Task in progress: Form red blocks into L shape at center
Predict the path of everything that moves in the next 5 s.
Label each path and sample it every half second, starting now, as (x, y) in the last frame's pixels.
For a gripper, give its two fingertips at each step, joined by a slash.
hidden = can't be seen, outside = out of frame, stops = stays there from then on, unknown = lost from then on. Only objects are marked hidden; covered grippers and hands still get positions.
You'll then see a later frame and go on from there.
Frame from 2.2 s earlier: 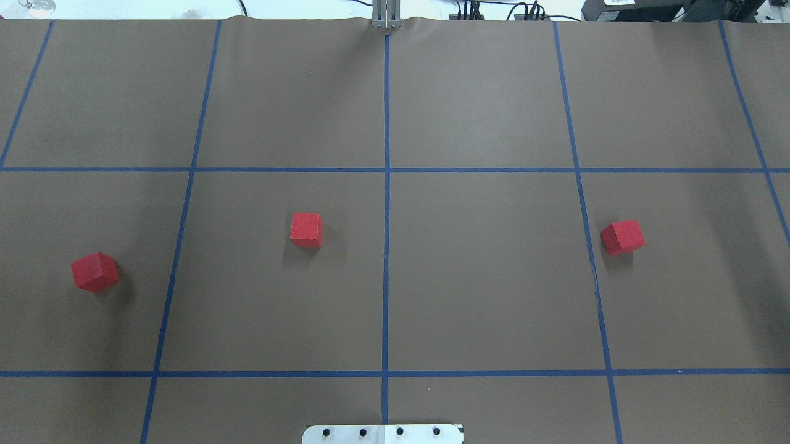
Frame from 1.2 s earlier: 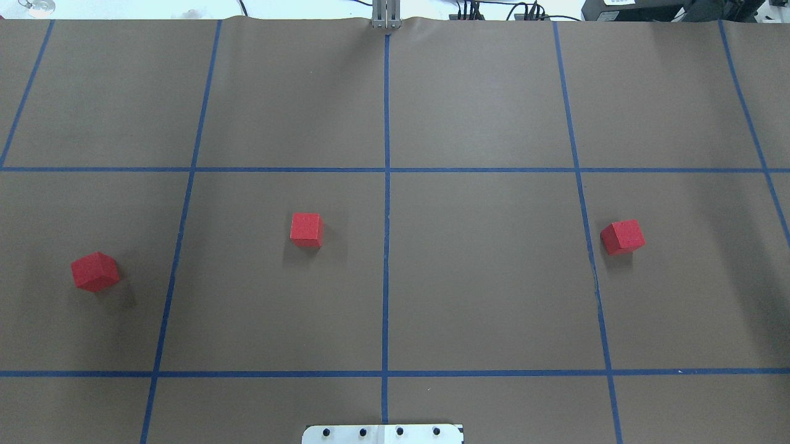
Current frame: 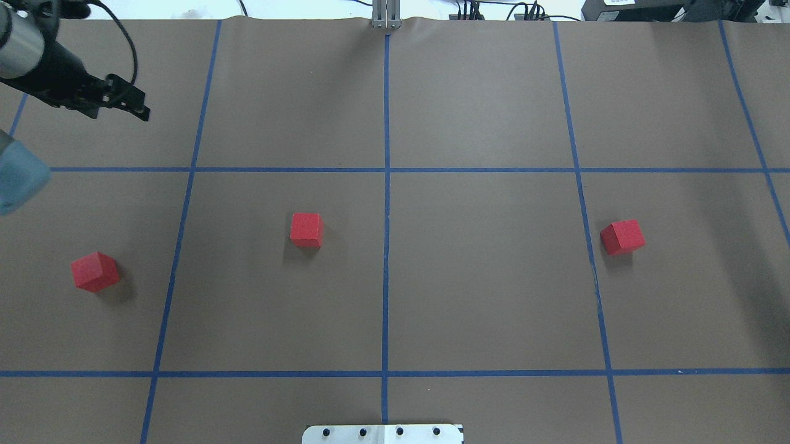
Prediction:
red block: (306, 229) (306, 229) (306, 229) (307, 229) (316, 226) (344, 213) (369, 201) (375, 198) (382, 195) stops
robot's left gripper: (174, 140)/(222, 140) (256, 200)/(303, 198) (281, 215)/(326, 214) (286, 227)/(329, 227) (303, 231)/(328, 228) (333, 215)/(359, 211) (363, 195)/(388, 192) (370, 187)/(395, 183) (373, 191)/(397, 188) (366, 192)/(403, 190) (356, 169)/(401, 165)

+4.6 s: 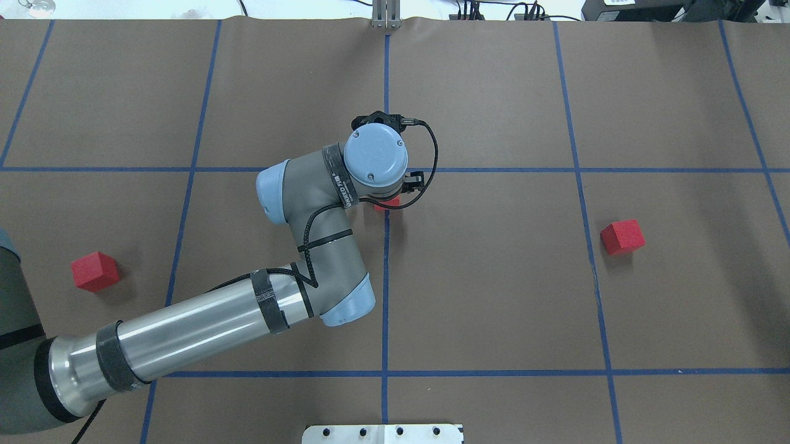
red block: (622, 237) (622, 237) (622, 237) (622, 237) (622, 237) (622, 237) (618, 236) (587, 231) (518, 226) (425, 231) (383, 227)
robot's left gripper: (363, 190)/(406, 188) (344, 159)/(389, 155) (242, 134)/(289, 131) (179, 110)/(226, 108) (169, 104)/(217, 103) (168, 104)/(215, 104) (166, 106)/(214, 105) (151, 116)/(199, 116) (102, 117)/(149, 120) (66, 109)/(113, 114) (65, 109)/(112, 114)
robot's right gripper: outside outside (661, 144)/(705, 139) (626, 192)/(666, 182) (612, 224)/(650, 213) (608, 248)/(646, 234) (611, 251)/(636, 241) (579, 236)/(603, 228) (468, 248)/(497, 243) (373, 245)/(401, 244) (370, 234)/(397, 233)

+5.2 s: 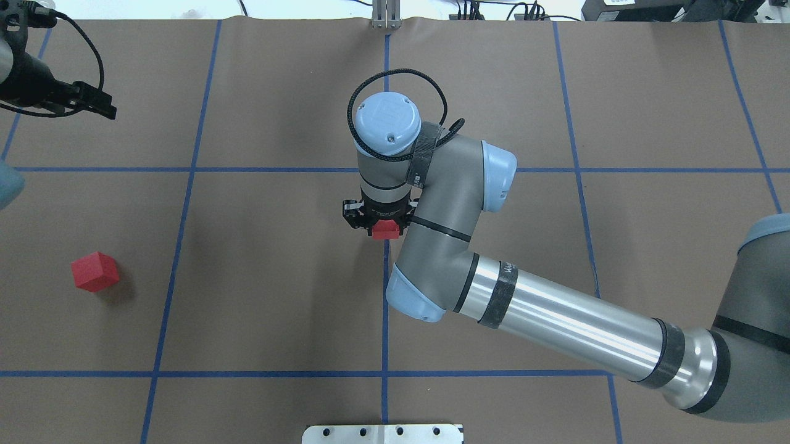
robot's left gripper: (65, 110)/(113, 114) (65, 111)/(112, 116) (65, 111)/(112, 116) (65, 111)/(113, 116) (65, 111)/(112, 116) (65, 111)/(113, 116) (50, 134)/(99, 131) (54, 203)/(103, 193) (66, 247)/(115, 234) (55, 258)/(105, 247) (63, 269)/(113, 258)
robot's right gripper: (373, 232)/(399, 231) (375, 225)/(401, 224) (376, 221)/(401, 220) (375, 220)/(400, 219) (375, 218)/(402, 216) (363, 212)/(407, 211) (380, 177)/(426, 178) (444, 151)/(489, 150) (482, 132)/(528, 130) (487, 133)/(533, 131) (490, 135)/(535, 133)

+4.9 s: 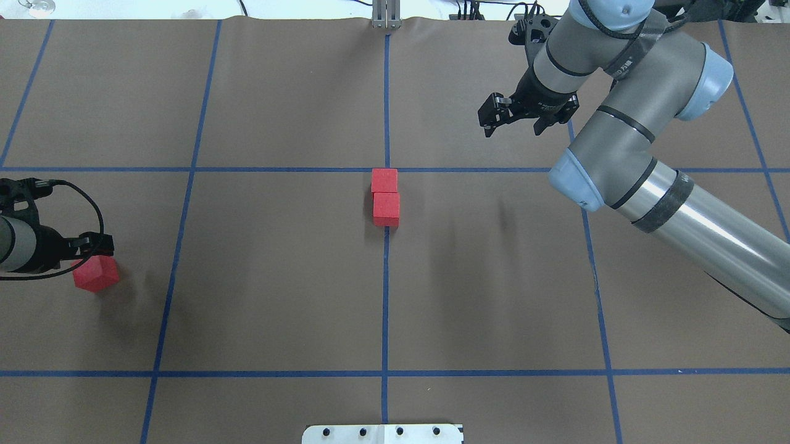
red block: (95, 271) (95, 265) (95, 258) (96, 251) (167, 205) (245, 174) (309, 153) (331, 161) (345, 178) (351, 182) (356, 185)
robot's left gripper: (62, 266)/(112, 255) (64, 277)/(112, 267) (79, 282)/(108, 276) (86, 257)/(116, 248) (172, 205)/(198, 189) (244, 178)/(260, 157) (305, 167)/(314, 145) (329, 173)/(335, 151) (342, 190)/(348, 168) (350, 198)/(355, 176) (356, 198)/(361, 176)
robot's right gripper: (489, 134)/(535, 132) (491, 135)/(536, 133) (490, 134)/(535, 132) (492, 134)/(537, 132) (517, 133)/(562, 128) (542, 140)/(585, 131) (549, 145)/(592, 134) stops

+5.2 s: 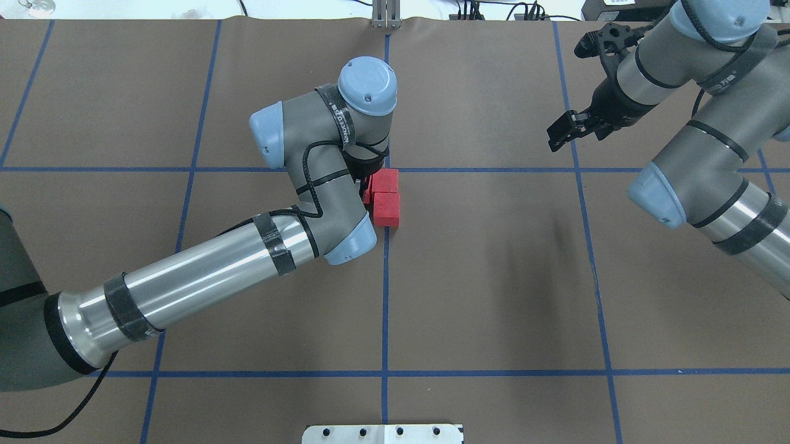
robot's left gripper: (357, 200)/(362, 177) (358, 201)/(363, 179) (359, 198)/(364, 175) (359, 196)/(364, 174) (360, 196)/(366, 173) (359, 200)/(368, 162) (342, 178)/(353, 140) (279, 166)/(303, 132) (191, 136)/(235, 119) (69, 111)/(120, 112) outside
robot's right gripper: (553, 147)/(595, 137) (552, 148)/(595, 137) (552, 146)/(595, 136) (552, 146)/(594, 135) (552, 145)/(595, 135) (553, 143)/(596, 133) (553, 136)/(596, 125) (556, 138)/(599, 128) (611, 107)/(657, 100) (694, 80)/(742, 74) (776, 96)/outside

